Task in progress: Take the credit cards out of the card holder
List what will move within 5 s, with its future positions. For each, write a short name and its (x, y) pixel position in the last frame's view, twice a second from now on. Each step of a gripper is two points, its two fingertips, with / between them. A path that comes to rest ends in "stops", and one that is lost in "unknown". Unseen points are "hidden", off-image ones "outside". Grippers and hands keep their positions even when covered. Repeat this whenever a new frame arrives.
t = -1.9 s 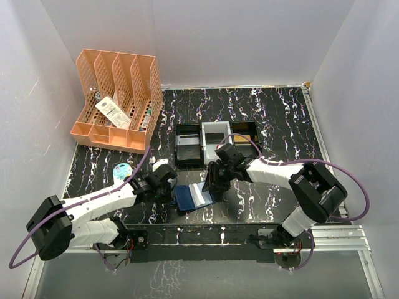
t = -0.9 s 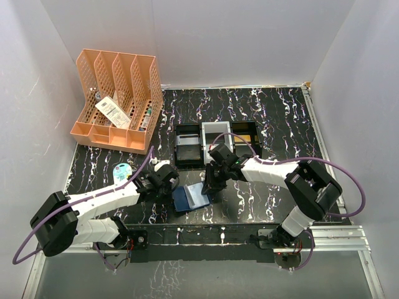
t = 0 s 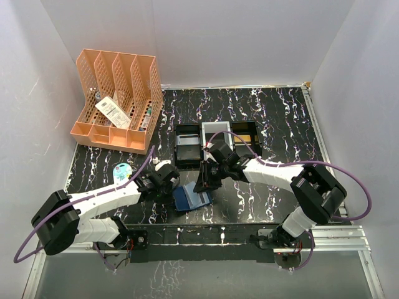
blue card holder: (192, 197) (193, 197) (194, 197) (194, 197) (194, 197) (196, 197) (198, 198) (199, 198) (199, 198) stops
robot's left gripper: (171, 201)/(172, 201) (172, 201)/(173, 201) (173, 201)/(174, 200) (173, 201)/(174, 200) (173, 201)/(174, 201) (173, 202)/(175, 202) (173, 200)/(175, 200) (166, 196)/(179, 193) (172, 192)/(187, 188) (177, 192)/(182, 190) (180, 191)/(183, 190)
robot's right gripper: (194, 191)/(197, 191) (201, 191)/(207, 191) (199, 192)/(206, 192) (198, 192)/(207, 192) (195, 193)/(202, 193) (184, 193)/(190, 194) (180, 202)/(186, 203) (184, 200)/(186, 201) (188, 200)/(189, 201) (192, 189)/(195, 190) (206, 184)/(214, 185)

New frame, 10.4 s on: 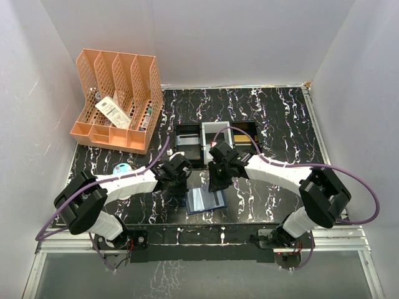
robot's left gripper: (185, 192)/(187, 192) (186, 192)/(187, 192) (186, 192)/(187, 192) (188, 192)/(189, 192) (186, 192)/(187, 192) (179, 192)/(181, 192) (183, 190)/(188, 190) (196, 192)/(201, 191) (194, 198)/(202, 198) (198, 201)/(204, 201) (192, 198)/(198, 198)
robot's right gripper: (209, 191)/(212, 191) (199, 190)/(203, 190) (200, 193)/(205, 193) (194, 198)/(207, 197) (191, 198)/(206, 197) (193, 198)/(203, 197) (193, 195)/(201, 196) (197, 192)/(203, 194) (197, 192)/(203, 194) (197, 191)/(203, 193) (199, 192)/(206, 194)

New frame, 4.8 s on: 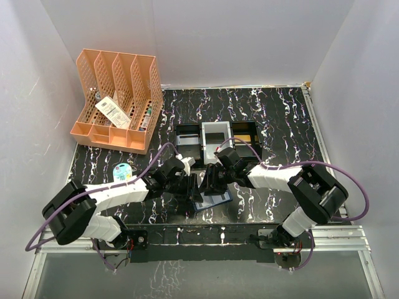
robot's left gripper: (196, 201)/(202, 201) (181, 188)/(188, 187) (174, 189)/(182, 188) (177, 190)/(185, 189) (195, 195)/(201, 195) (196, 199)/(203, 200) (195, 198)/(202, 198) (196, 198)/(203, 198) (198, 198)/(205, 198) (199, 198)/(206, 198) (197, 201)/(204, 202)

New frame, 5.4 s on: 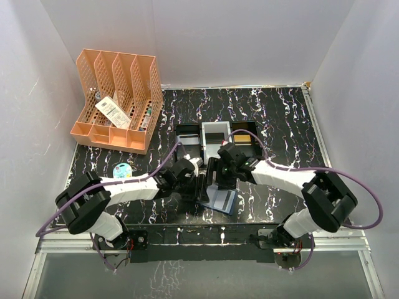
blue card holder: (218, 199) (222, 199) (218, 197) (213, 194) (208, 191) (208, 191) (208, 191) (209, 191) (209, 191) (208, 192) (208, 194)
robot's left gripper: (202, 200)/(209, 201) (219, 197)/(226, 199) (208, 196)/(216, 199) (182, 200)/(194, 201) (180, 196)/(193, 198) (183, 188)/(197, 188) (193, 182)/(203, 182) (194, 184)/(200, 184) (193, 187)/(197, 187) (193, 189)/(196, 189) (197, 187)/(201, 187)
robot's right gripper: (203, 185)/(217, 188) (220, 173)/(234, 180) (220, 183)/(228, 188) (225, 197)/(238, 202) (218, 191)/(228, 194) (219, 186)/(229, 187) (205, 177)/(209, 179) (203, 185)/(207, 187) (204, 186)/(206, 187) (203, 186)/(204, 187) (203, 193)/(204, 194)

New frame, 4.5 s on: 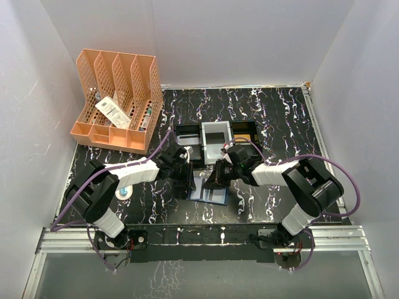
robot's left gripper: (193, 189)/(196, 189) (198, 188)/(202, 188) (195, 199)/(198, 199) (195, 199)/(197, 198) stops
robot's right gripper: (203, 186)/(204, 187) (203, 193)/(204, 194) (203, 194)/(205, 195) (204, 196)/(205, 197) (208, 196)/(208, 197) (209, 197)/(210, 197) (207, 195)/(210, 197) (206, 197)/(207, 197) (211, 197)/(212, 197) (215, 196)/(215, 197) (216, 197)/(217, 198)

